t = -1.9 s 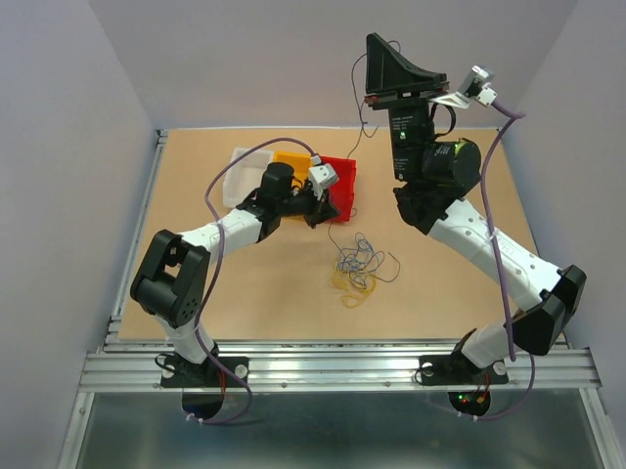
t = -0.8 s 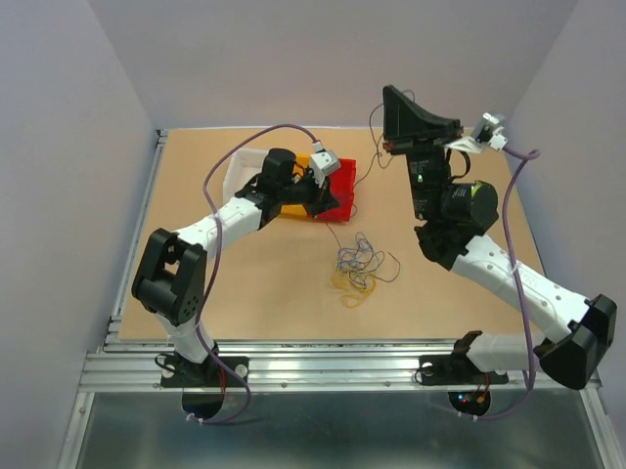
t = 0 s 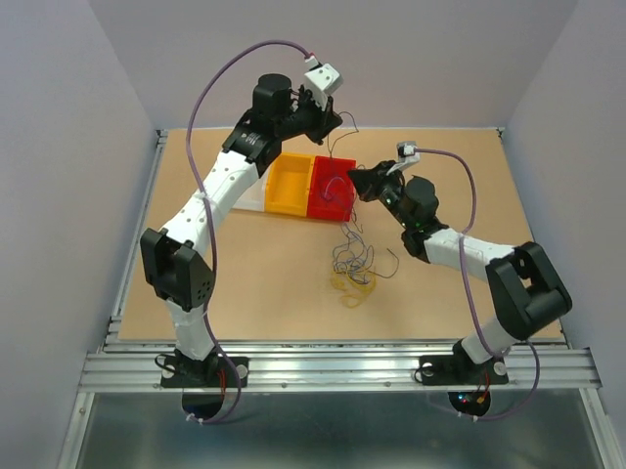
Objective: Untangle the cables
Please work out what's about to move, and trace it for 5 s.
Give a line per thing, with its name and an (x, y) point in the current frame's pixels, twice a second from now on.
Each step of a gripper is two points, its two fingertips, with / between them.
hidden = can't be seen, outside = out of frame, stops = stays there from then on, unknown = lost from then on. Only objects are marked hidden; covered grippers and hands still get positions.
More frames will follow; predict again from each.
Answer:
purple cable: (343, 189) (338, 184) (328, 177) (322, 172) (329, 181) (333, 188) (332, 193) stops
robot's left gripper: (341, 119)/(341, 119) (337, 135)/(337, 135) (325, 141)/(325, 141) (312, 126)/(312, 126) (319, 143)/(319, 143) (329, 155)/(329, 155) (323, 164)/(323, 164) (329, 167)/(329, 167) (326, 169)/(326, 169) (330, 178)/(330, 178) (329, 181)/(334, 183)
robot's right gripper: (346, 171)/(346, 171) (332, 161)/(332, 161) (325, 149)/(325, 149) (325, 151)/(325, 151) (333, 172)/(333, 172) (341, 162)/(341, 162) (339, 174)/(339, 174) (329, 174)/(334, 175) (342, 164)/(349, 166) (353, 172)/(361, 174) (369, 172)/(376, 174)

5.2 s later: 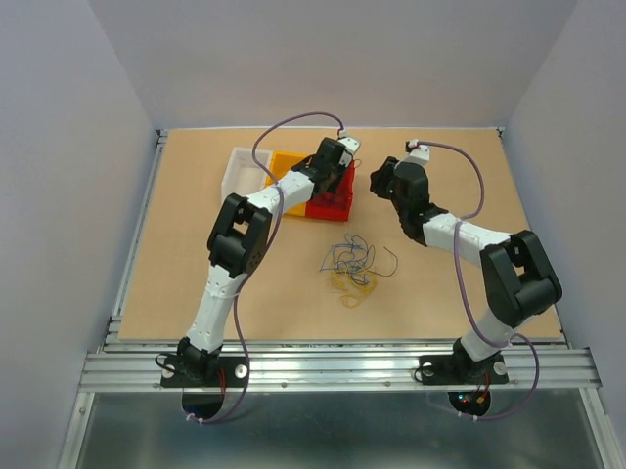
robot's left gripper: (327, 180)/(334, 184) (322, 158)/(331, 163) (312, 156)/(321, 161) (311, 173)/(320, 179) (318, 188)/(323, 192) (320, 198)/(320, 198) (322, 183)/(322, 183) (324, 190)/(329, 192) (303, 157)/(311, 161) (290, 158)/(299, 162) (289, 156)/(297, 159)
robot's right gripper: (373, 173)/(381, 175) (365, 175)/(374, 177) (354, 158)/(366, 161) (357, 161)/(362, 162) (354, 163)/(354, 163) (348, 167)/(348, 167) (350, 171)/(350, 171) (347, 173)/(347, 173) (343, 174)/(343, 174) (322, 177)/(322, 177) (324, 183)/(324, 183)

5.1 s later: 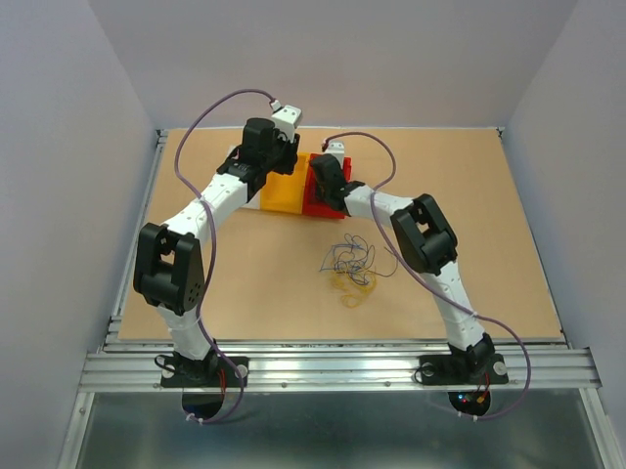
dark purple cable: (363, 261) (363, 261) (363, 261) (363, 261) (363, 261) (363, 261) (363, 261) (363, 261) (361, 243) (363, 231) (357, 241)
blue cable: (348, 255) (348, 255) (348, 255) (348, 255) (348, 255) (348, 255) (348, 255) (348, 255) (347, 242) (344, 235) (346, 239)
yellow cable: (353, 286) (353, 286) (353, 286) (353, 286) (353, 286) (353, 286) (353, 286) (353, 286) (348, 263) (345, 246) (346, 257)
robot's left gripper: (289, 155)/(297, 159) (287, 165)/(297, 170) (329, 191)/(340, 205) (365, 224)/(376, 239) (371, 237)/(382, 252) (368, 240)/(378, 253) (366, 244)/(380, 264) (374, 261)/(374, 261) (365, 239)/(365, 239) (355, 195)/(355, 195) (360, 201)/(360, 201)
robot's right gripper: (326, 184)/(326, 184) (333, 170)/(340, 170) (359, 182)/(386, 183) (404, 190)/(436, 199) (415, 190)/(447, 201) (416, 191)/(448, 202) (414, 192)/(446, 202) (414, 192)/(446, 203) (412, 188)/(444, 198) (390, 208)/(419, 203) (350, 246)/(366, 224)

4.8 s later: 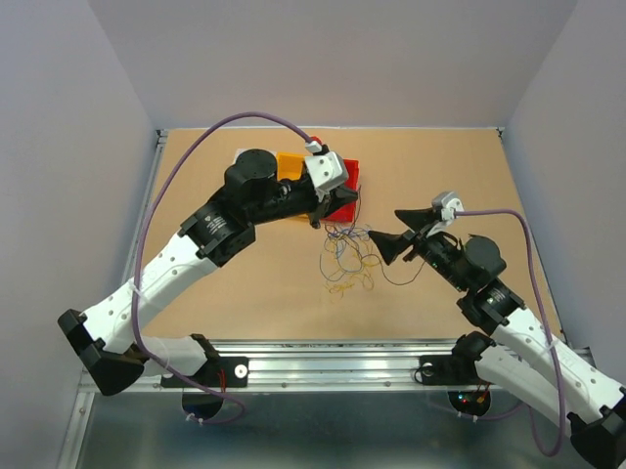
dark purple cable: (370, 246) (337, 233) (289, 221) (172, 180) (207, 168) (285, 151) (319, 176) (345, 141) (331, 132) (336, 130) (336, 128)
blue cable: (342, 250) (352, 223) (357, 230) (394, 227) (386, 247) (356, 262) (364, 258) (367, 257) stops
yellow cable: (351, 267) (338, 243) (347, 243) (382, 234) (375, 262) (354, 268) stops
robot's left gripper: (358, 195)/(358, 195) (357, 200)/(357, 200) (318, 165)/(318, 165) (106, 130)/(106, 130) (207, 122)/(207, 122) (266, 122)/(266, 122) (322, 102)/(322, 102) (332, 91)/(332, 91) (325, 88)/(325, 88) (328, 91)/(328, 91) (329, 92)/(329, 92)
robot's right gripper: (367, 232)/(390, 212) (343, 250)/(350, 236) (350, 233)/(350, 233) (403, 208)/(403, 208) (373, 231)/(380, 227) (364, 229)/(387, 213) (365, 215)/(391, 202) (372, 212)/(399, 200) (343, 212)/(371, 198) (320, 182)/(342, 165) (316, 164)/(330, 154)

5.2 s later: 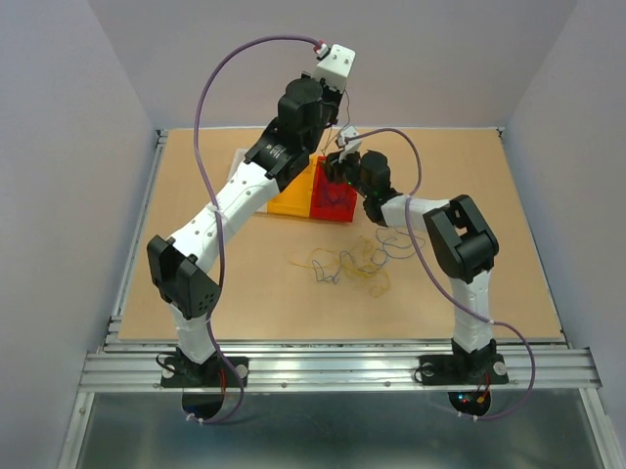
dark purple cable: (336, 128) (341, 122) (348, 116) (350, 118) (353, 121) (343, 120) (335, 138) (334, 144) stops
robot's left gripper: (330, 86)/(330, 86) (329, 82)/(329, 82) (326, 76)/(326, 76) (325, 74)/(325, 74) (330, 82)/(330, 82) (314, 63)/(314, 63) (315, 101)/(315, 101) (317, 118)/(317, 118) (320, 121)/(320, 121) (322, 111)/(322, 111) (324, 109)/(324, 109)
robot's right gripper: (318, 161)/(326, 156) (321, 158)/(321, 158) (322, 155)/(322, 155) (336, 157)/(336, 157) (344, 147)/(344, 147) (338, 147)/(338, 147) (331, 173)/(331, 173) (328, 180)/(328, 180) (333, 177)/(334, 177) (336, 184)/(342, 184) (336, 187)/(353, 184)

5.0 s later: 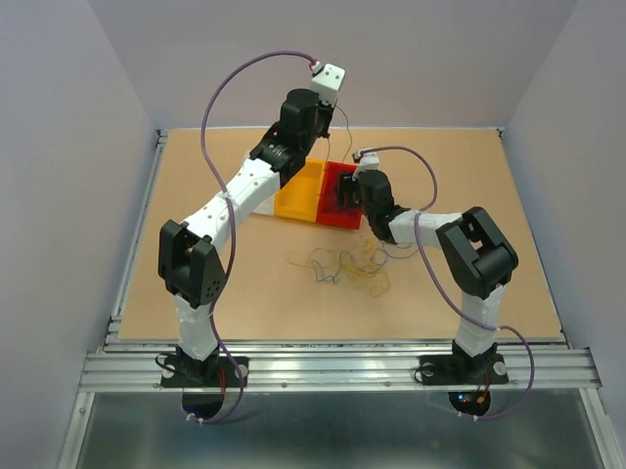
dark purple cable: (337, 147) (335, 161) (342, 178) (344, 192) (347, 193) (346, 195) (344, 197) stops
robot's left gripper: (324, 109)/(324, 109) (328, 130)/(328, 130) (343, 148)/(343, 148) (340, 177)/(340, 177) (354, 187)/(354, 187) (348, 198)/(349, 199) (345, 182)/(353, 189) (335, 164)/(351, 177) (303, 184)/(318, 196) (314, 184)/(329, 196) (317, 185)/(331, 197)
robot's right gripper: (336, 187)/(354, 184) (343, 187)/(363, 184) (366, 177)/(385, 178) (379, 177)/(398, 181) (378, 177)/(397, 181) (415, 182)/(432, 192) (412, 183)/(428, 192) (397, 182)/(415, 188) (371, 175)/(385, 177) (350, 172)/(362, 173) (358, 179)/(358, 179)

